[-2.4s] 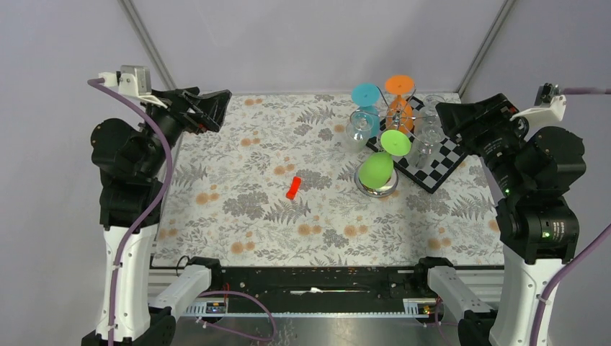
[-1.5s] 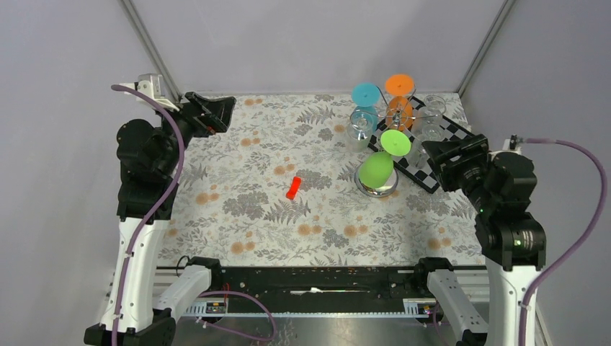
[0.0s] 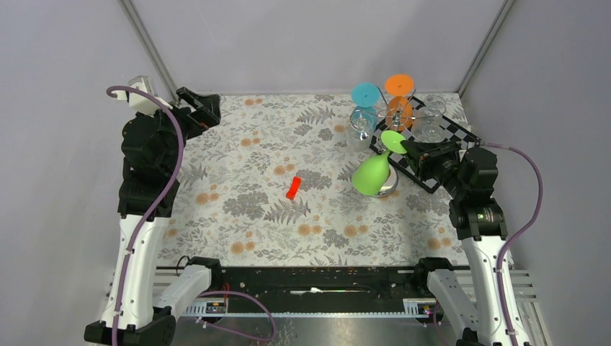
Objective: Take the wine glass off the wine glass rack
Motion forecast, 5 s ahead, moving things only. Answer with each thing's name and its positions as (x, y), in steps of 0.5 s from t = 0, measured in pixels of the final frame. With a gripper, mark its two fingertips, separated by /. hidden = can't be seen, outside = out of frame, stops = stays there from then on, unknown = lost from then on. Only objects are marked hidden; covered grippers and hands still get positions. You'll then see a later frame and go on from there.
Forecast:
green wine glass: (376, 167) (381, 166) (384, 164) (382, 160) (377, 158) (383, 152) (393, 155) (401, 161) (398, 168) (357, 150) (320, 98)
robot's left gripper: (190, 107)/(217, 95) (189, 107)/(216, 95) (188, 107)/(215, 94) (189, 107)/(215, 94) (191, 107)/(217, 94) (188, 107)/(215, 94) (212, 99)/(237, 99) (210, 102)/(235, 100) (232, 102)/(251, 103) (253, 106)/(264, 103) (269, 113)/(260, 96)
robot's right gripper: (402, 142)/(402, 145) (404, 143)/(404, 143) (405, 137)/(405, 137) (400, 135)/(400, 135) (392, 132)/(392, 132) (400, 126)/(400, 126) (411, 128)/(411, 128) (416, 134)/(416, 134) (413, 142)/(413, 142) (375, 124)/(375, 124) (354, 72)/(354, 72)

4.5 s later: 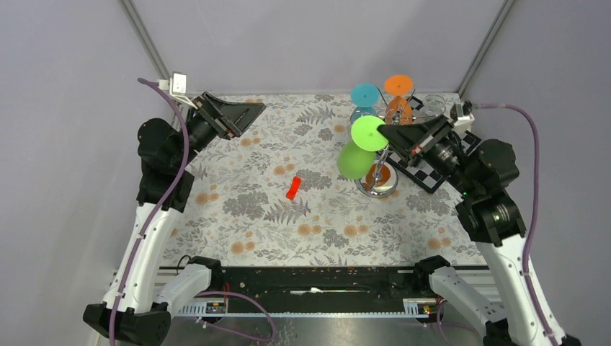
green wine glass: (359, 153) (322, 99) (287, 87) (277, 80) (270, 75) (262, 71) (248, 78) (218, 109) (194, 138) stops
robot's left gripper: (252, 106)/(264, 103) (268, 113)/(260, 96) (266, 88)/(243, 79) (250, 81)/(234, 81) (242, 81)/(241, 81) (237, 78)/(237, 78) (231, 75)/(231, 75) (210, 106)/(210, 106) (195, 121)/(195, 121) (199, 128)/(199, 128) (200, 132)/(201, 131)
robot's right gripper: (378, 126)/(378, 126) (355, 74)/(355, 74) (316, 58)/(316, 58) (320, 46)/(320, 46) (319, 45)/(319, 45) (327, 46)/(316, 59) (369, 59)/(366, 73) (368, 68)/(372, 80) (363, 80)/(370, 89) (375, 86)/(386, 93) (374, 88)/(385, 95)

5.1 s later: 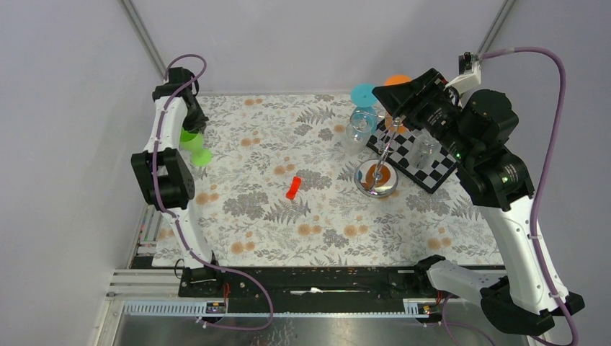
robot's left gripper: (200, 132)/(201, 132) (187, 133)/(207, 123) (169, 103)/(196, 87) (218, 117)/(235, 102) (255, 121)/(265, 107) (260, 121)/(270, 106) stops
robot's right gripper: (375, 88)/(386, 95) (376, 95)/(387, 102) (370, 102)/(382, 109) (366, 115)/(379, 121) (372, 114)/(384, 122) (365, 113)/(374, 123) (363, 115)/(369, 122) (364, 119)/(367, 122) (367, 118)/(367, 118) stops

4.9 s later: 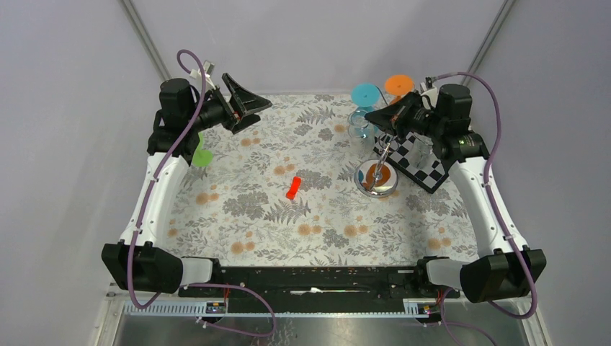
clear wine glass: (361, 136) (358, 133) (356, 129) (355, 127) (354, 127) (356, 126) (355, 125) (355, 124) (357, 122) (361, 121) (367, 125)
robot's right gripper: (367, 116)/(367, 116) (366, 114)/(366, 114) (366, 110)/(366, 110) (366, 109)/(366, 109) (363, 108)/(363, 108) (366, 107)/(366, 107) (363, 107)/(363, 107) (362, 103)/(362, 103) (364, 101)/(364, 101) (371, 101)/(371, 101) (376, 106)/(376, 106)

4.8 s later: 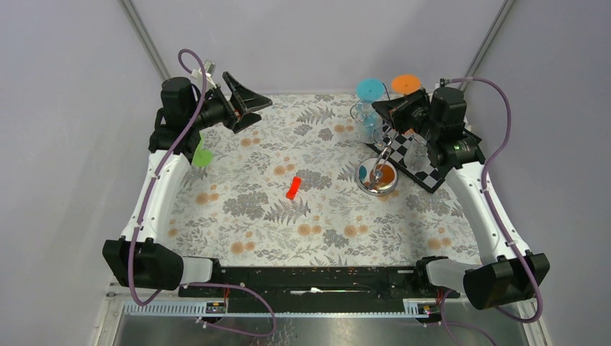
clear wine glass: (367, 124) (368, 128) (368, 132) (369, 139) (369, 140) (369, 141) (368, 141) (359, 140) (345, 136) (320, 112) (306, 98)
robot's left gripper: (261, 116)/(271, 100) (261, 116)/(271, 101) (261, 116)/(271, 101) (261, 116)/(271, 101) (262, 116)/(271, 100) (262, 116)/(271, 100) (262, 114)/(271, 98) (256, 117)/(265, 103) (264, 132)/(272, 116) (268, 126)/(268, 111) (286, 109)/(270, 94)
robot's right gripper: (375, 104)/(375, 104) (378, 110)/(378, 110) (379, 113)/(379, 113) (380, 118)/(380, 118) (382, 118)/(382, 118) (382, 121)/(382, 121) (381, 122)/(381, 122) (375, 122)/(375, 122) (361, 121)/(361, 121) (336, 95)/(336, 95) (326, 79)/(326, 79)

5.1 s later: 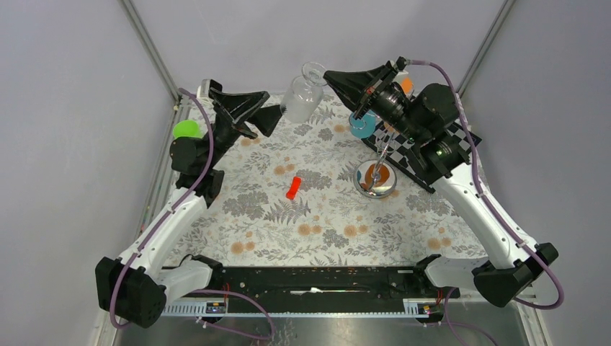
clear wine glass: (303, 95) (294, 87) (288, 79) (277, 77) (266, 75) (250, 100) (237, 148) (229, 158) (224, 153) stops
robot's left gripper: (285, 104)/(269, 92) (285, 92)/(270, 85) (272, 82)/(270, 81) (267, 77)/(265, 77) (263, 74)/(262, 73) (257, 88)/(257, 88) (242, 140)/(243, 139) (239, 150)/(240, 149) (229, 147)/(230, 147) (229, 144)/(231, 143) (216, 132)/(235, 127)
robot's right gripper: (325, 74)/(325, 74) (318, 66)/(318, 66) (318, 62)/(318, 62) (322, 51)/(310, 69) (327, 65)/(324, 82) (332, 78)/(338, 91) (326, 88)/(338, 99) (330, 101)/(342, 111) (348, 99)/(361, 108) stops

